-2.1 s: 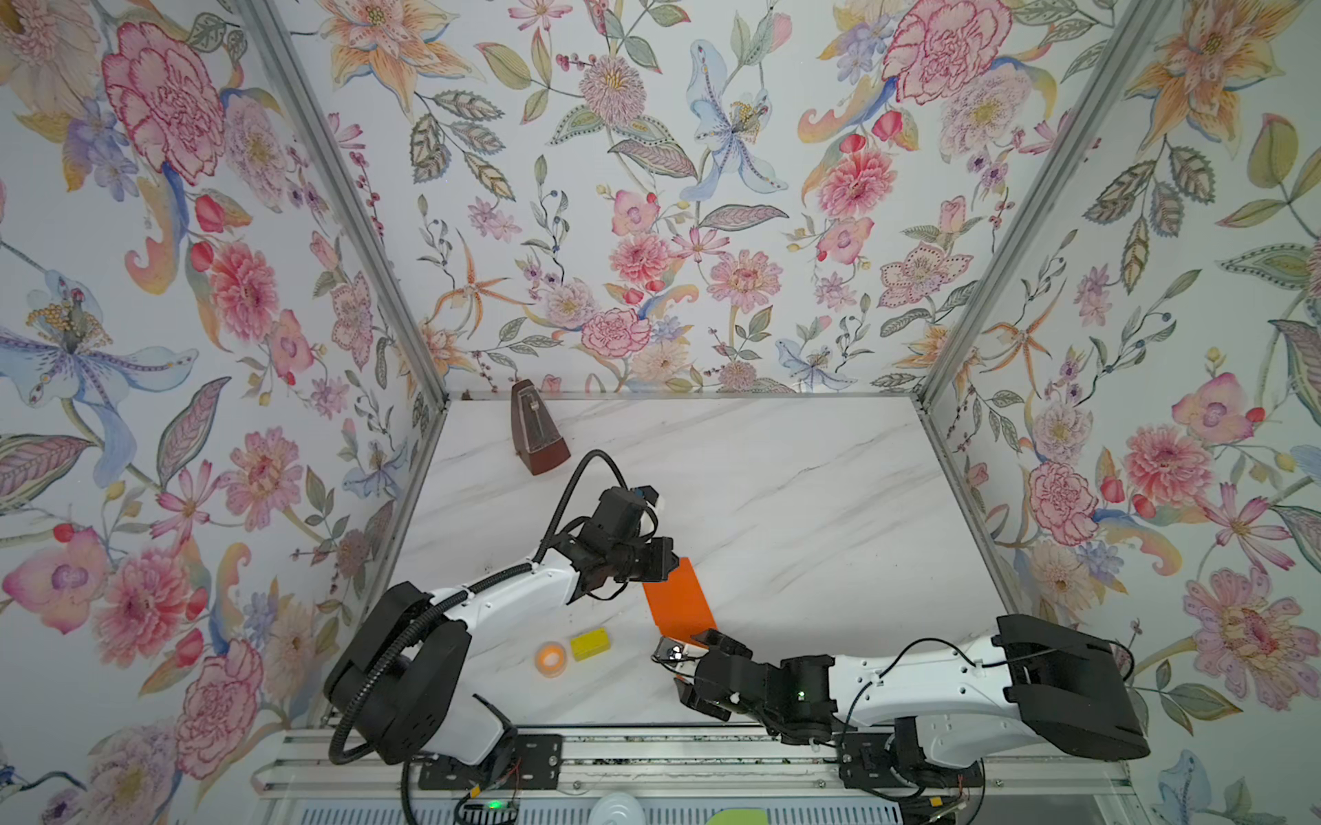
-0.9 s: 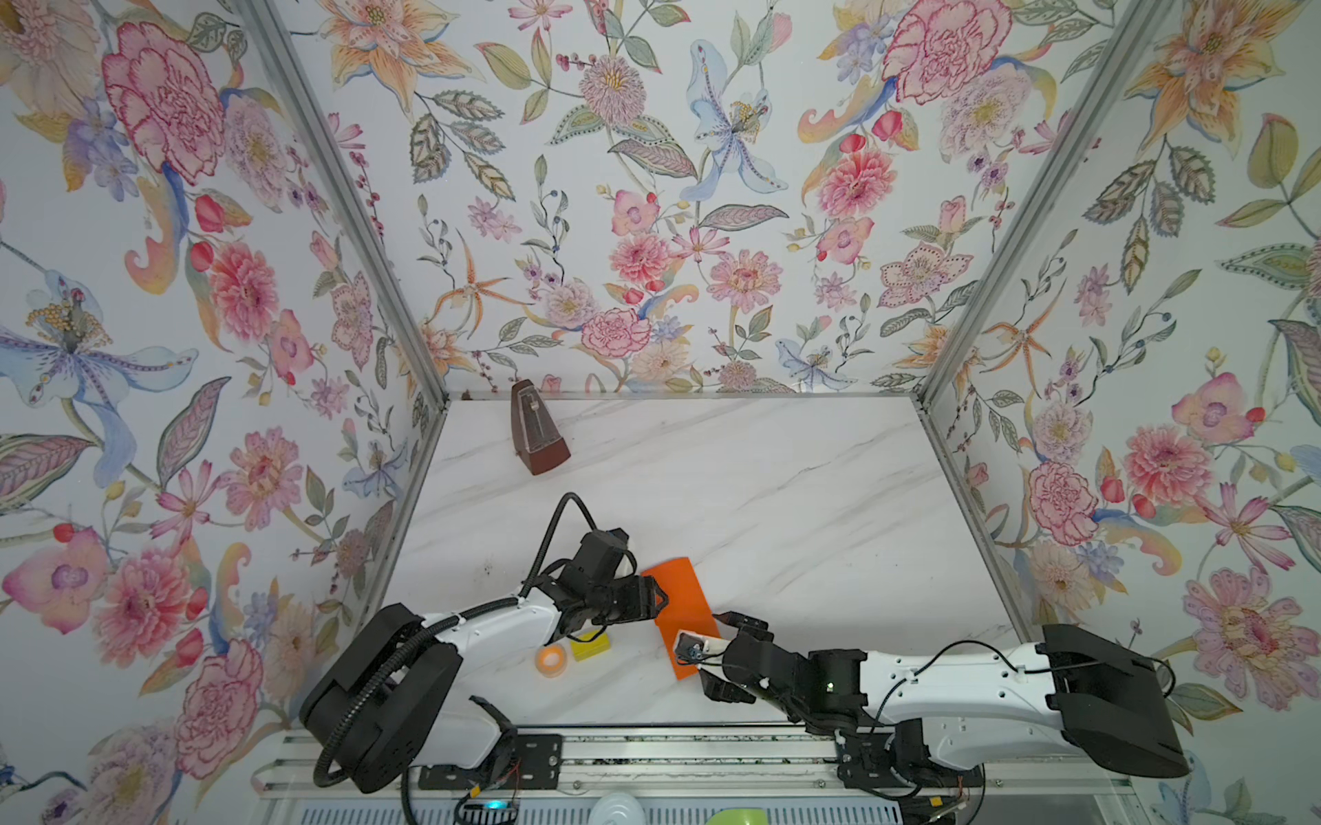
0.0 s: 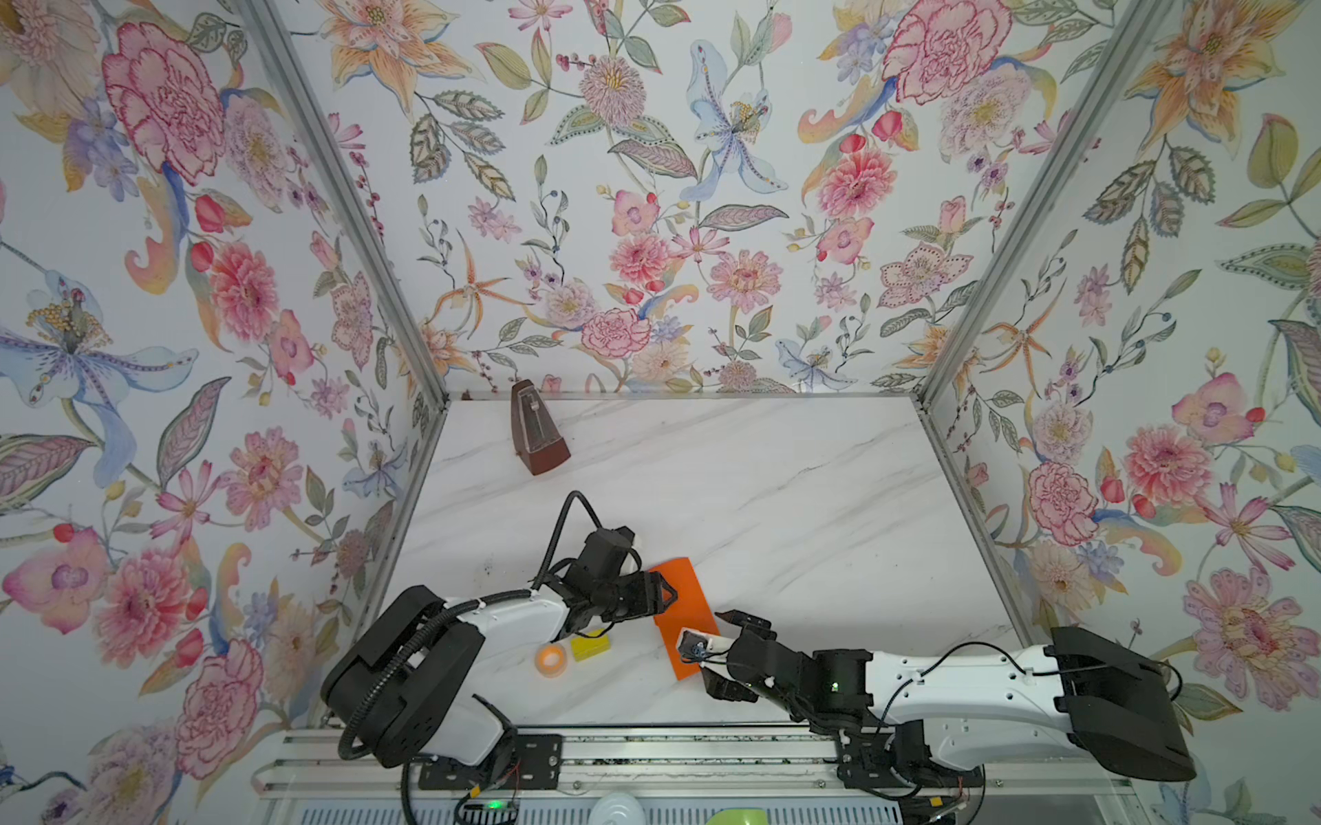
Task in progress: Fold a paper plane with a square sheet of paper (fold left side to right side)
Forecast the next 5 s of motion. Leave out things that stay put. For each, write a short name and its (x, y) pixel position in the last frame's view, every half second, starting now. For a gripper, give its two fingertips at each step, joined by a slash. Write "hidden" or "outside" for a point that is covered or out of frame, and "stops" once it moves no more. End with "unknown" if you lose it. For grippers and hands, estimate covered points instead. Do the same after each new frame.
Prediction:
orange paper sheet: (681, 617) (682, 612) (683, 608) (684, 604) (689, 604) (689, 604) (683, 614) (676, 625) (668, 637) stops
robot's left gripper: (649, 602)/(676, 596) (657, 597)/(673, 592) (662, 590)/(670, 587) (662, 589)/(670, 586) (662, 588)/(670, 586) (662, 588)/(670, 586) (662, 588)/(670, 586) (662, 586)/(670, 584) (645, 566)/(653, 565) (675, 595)/(675, 595) (670, 601)/(670, 601)
robot's right gripper: (702, 662)/(717, 616) (700, 665)/(715, 619) (688, 685)/(699, 637) (671, 669)/(685, 628) (678, 660)/(687, 635) (685, 657)/(687, 650) (689, 657)/(693, 647) (693, 651)/(693, 651) (655, 690)/(656, 690) (658, 681)/(658, 681) (662, 669)/(662, 669)

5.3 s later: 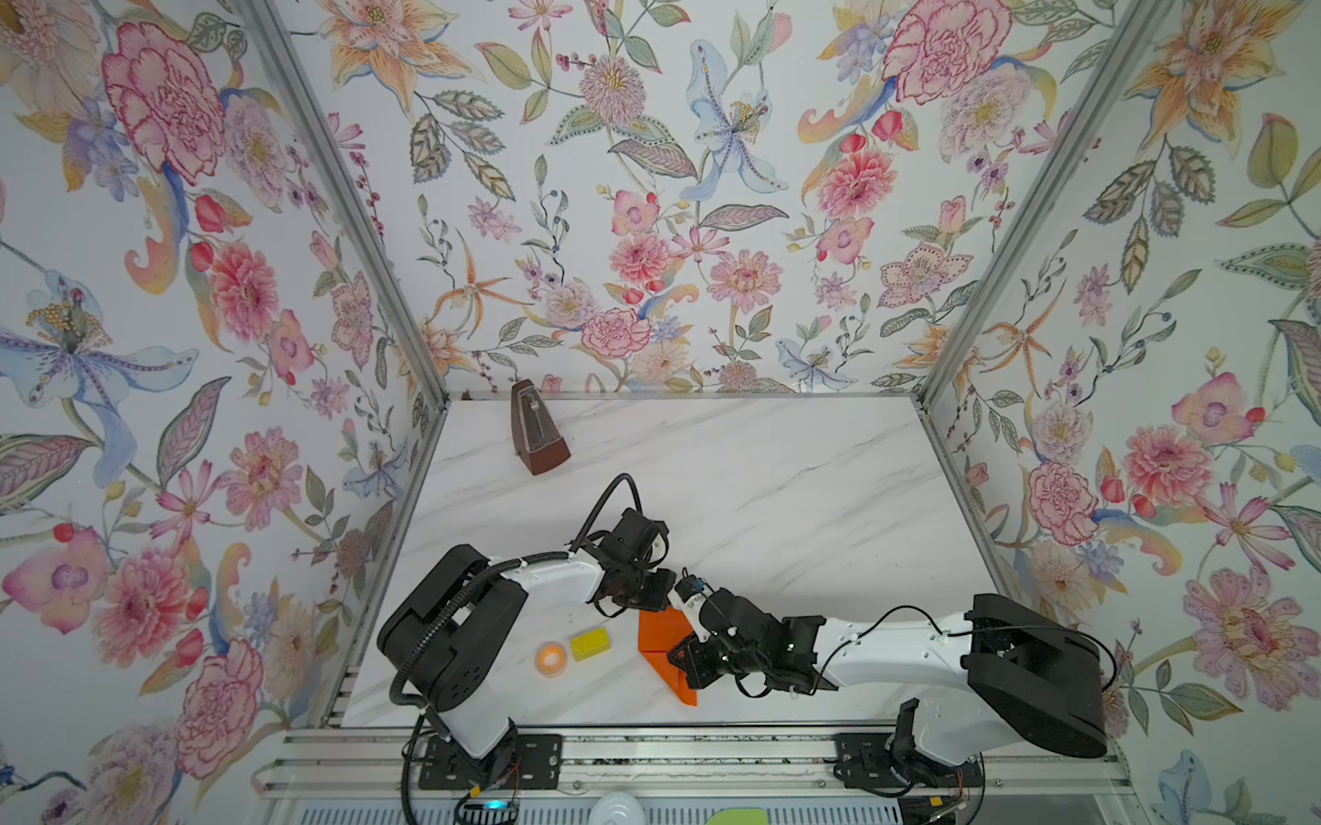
orange paper sheet: (669, 643) (670, 642) (671, 640) (671, 639) (669, 638) (675, 626) (679, 623) (683, 619) (681, 615) stops
robot's left gripper: (670, 600)/(670, 600) (671, 600)/(671, 600) (672, 599)/(672, 599) (672, 599)/(672, 599) (668, 598)/(668, 598) (675, 598)/(675, 598) (685, 626)/(685, 626) (676, 637)/(676, 637) (677, 640)/(677, 640) (690, 633)/(690, 633) (695, 632)/(695, 632)
robot's right gripper: (668, 657)/(669, 657) (682, 647)/(682, 647) (686, 646)/(686, 646) (686, 648)/(687, 648) (684, 648)/(684, 648) (689, 635)/(689, 635) (692, 631)/(692, 631) (693, 629)/(694, 629) (694, 623)/(694, 623) (706, 609)/(717, 610) (700, 634)/(700, 634)

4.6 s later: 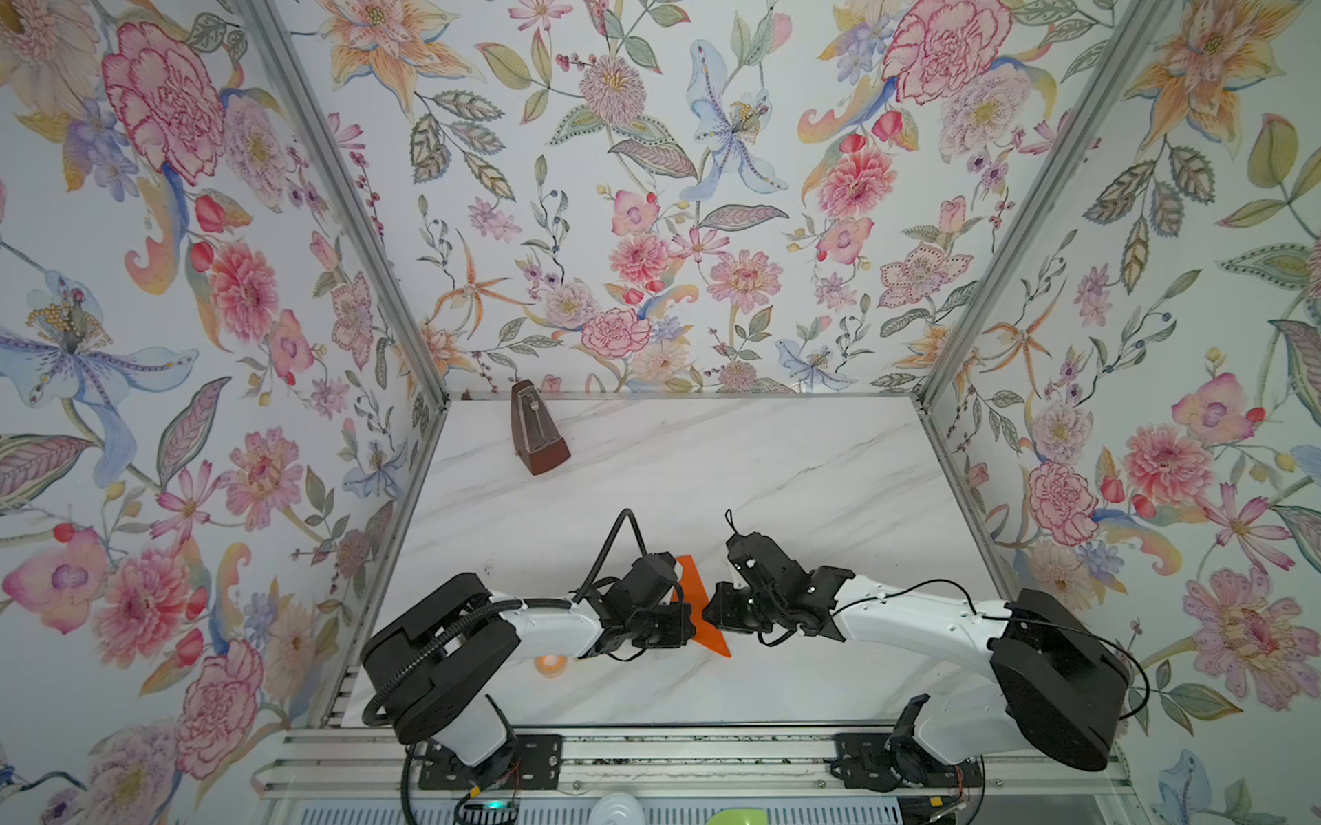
robot's left gripper: (694, 633)/(694, 633) (695, 632)/(695, 632) (696, 632)/(696, 632) (696, 632)/(696, 632) (696, 632)/(696, 632) (689, 631)/(689, 631) (648, 615)/(648, 615) (640, 602)/(640, 602) (645, 603)/(667, 602) (662, 624)/(683, 621) (673, 615)/(677, 615)
robot's right gripper: (703, 615)/(708, 616) (700, 636)/(700, 636) (703, 639)/(704, 639) (741, 662)/(741, 662) (709, 636)/(709, 636) (708, 642)/(708, 642) (706, 641)/(706, 641) (704, 641)/(707, 642) (712, 632)/(720, 634) (709, 635)/(716, 637) (701, 642)/(707, 645)

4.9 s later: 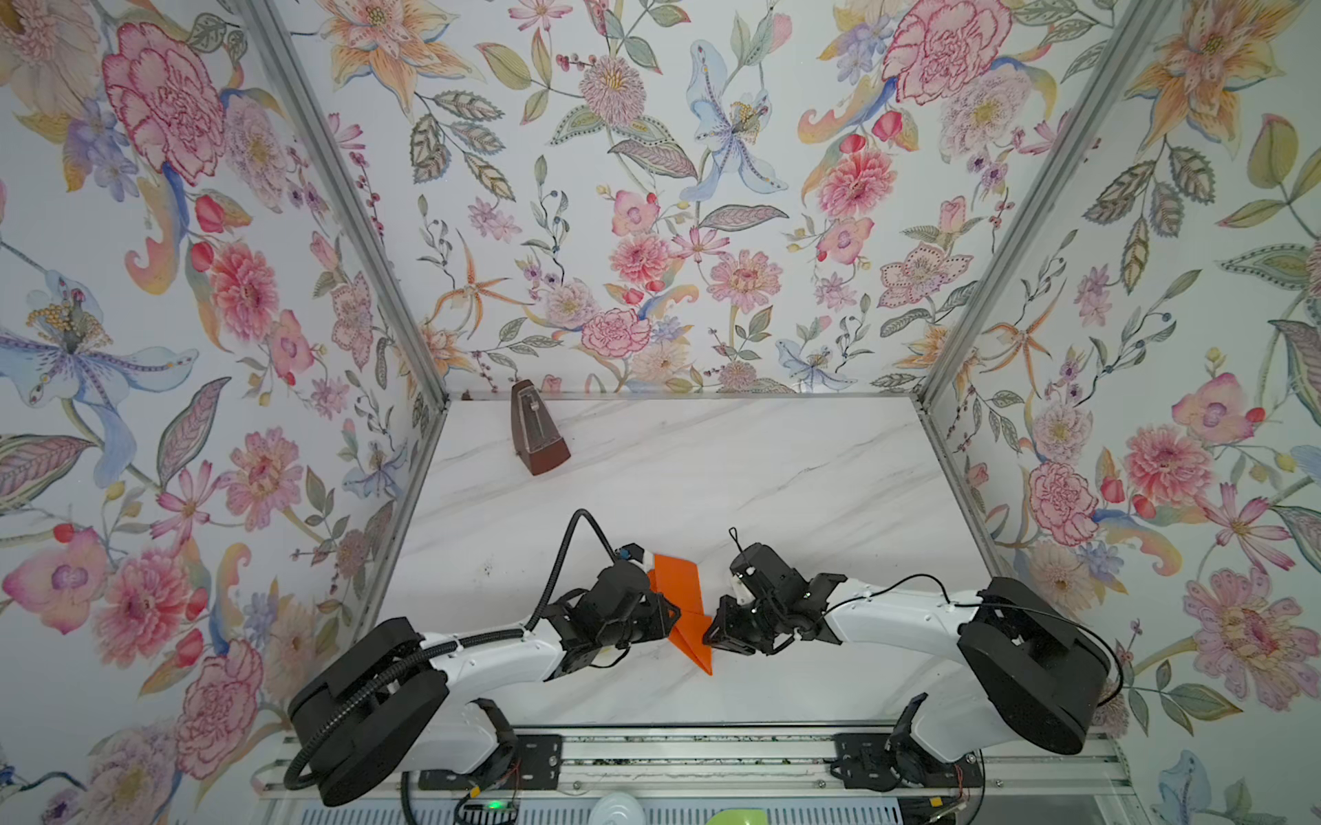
robot's right gripper: (703, 640)/(710, 643) (702, 635)/(711, 639) (692, 612)/(707, 621) (685, 603)/(698, 612) (690, 630)/(700, 636) stops

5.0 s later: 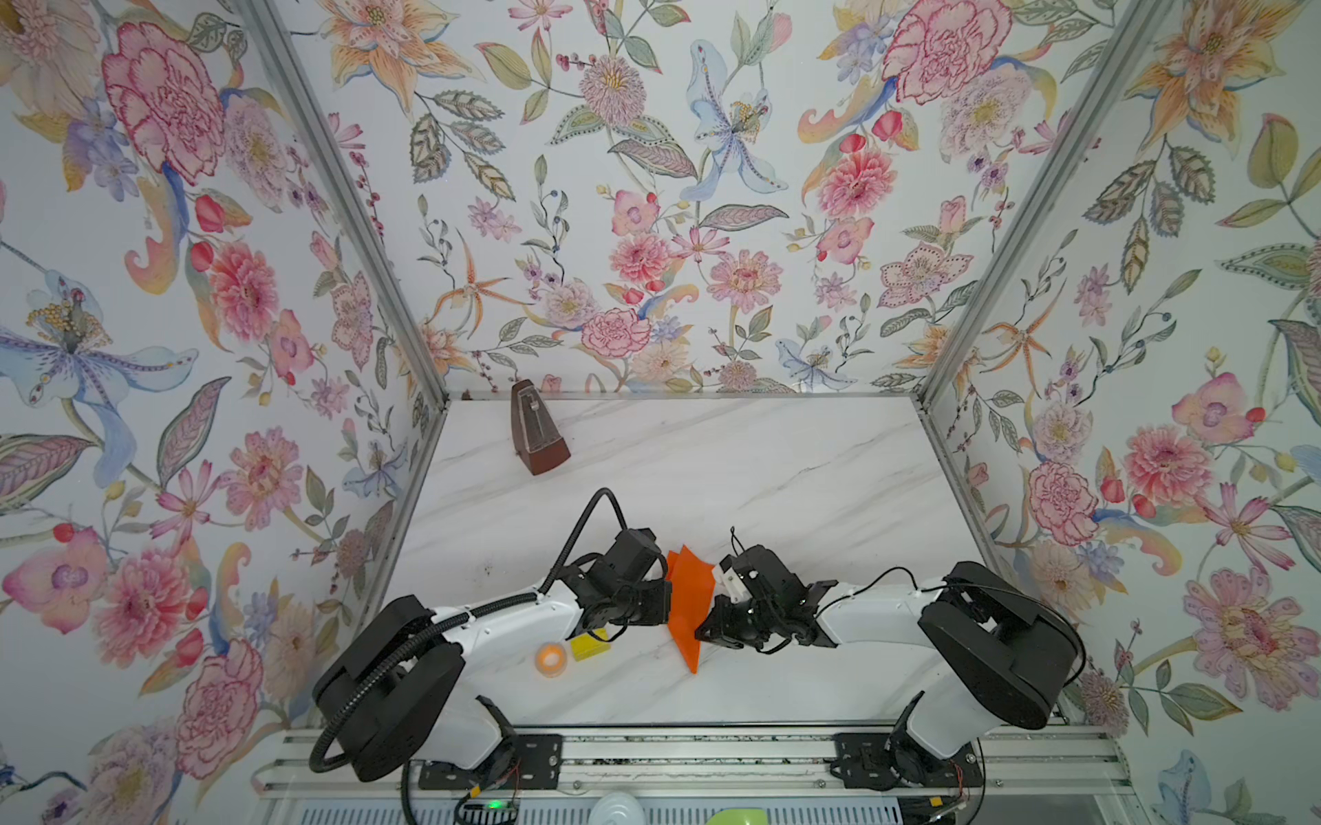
orange paper sheet: (689, 602) (687, 602) (689, 606) (693, 601) (689, 597) (686, 598) (690, 596) (698, 597) (704, 598) (710, 584) (706, 586)
robot's left gripper: (669, 608)/(669, 608) (669, 606)/(669, 606) (672, 604)/(672, 604) (671, 606)/(671, 606) (669, 605)/(669, 605) (668, 607)/(668, 607) (676, 600)/(676, 600) (691, 595)/(691, 595) (702, 597)/(702, 597) (697, 591)/(697, 591) (690, 594)/(703, 591)
robot's right gripper: (696, 636)/(696, 636) (694, 629)/(694, 629) (689, 637)/(689, 637) (697, 625)/(710, 627) (701, 626)/(707, 628) (698, 643)/(699, 643) (693, 646)/(693, 646) (690, 646)/(690, 646) (690, 646)/(690, 646) (725, 621)/(737, 629) (721, 608)/(729, 613)

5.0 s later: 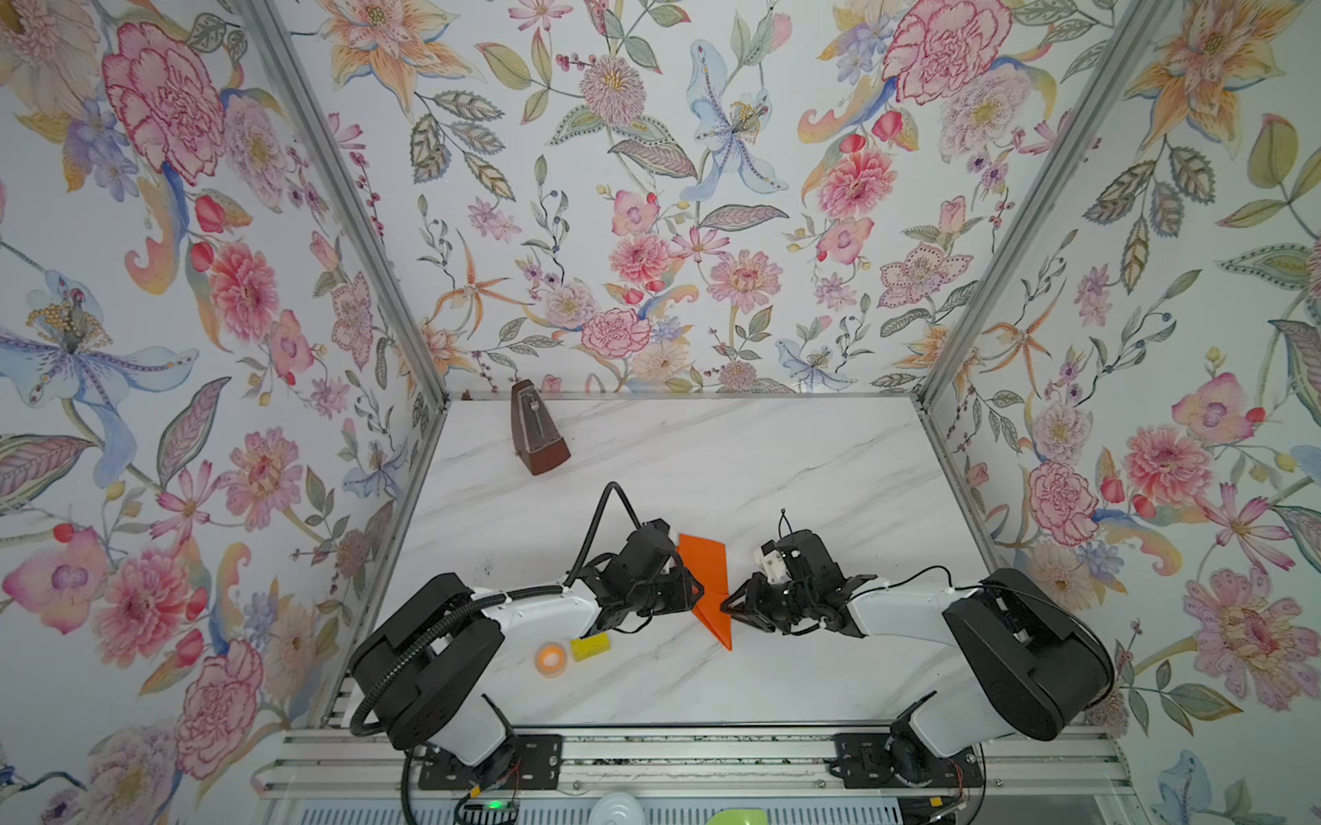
robot's right gripper: (721, 608)/(729, 613) (721, 610)/(725, 613) (721, 600)/(731, 608) (716, 609)/(725, 617) (712, 611)/(716, 616) (717, 623)/(717, 623) (715, 624)/(715, 624) (714, 624)/(714, 624) (703, 624)/(703, 624) stops

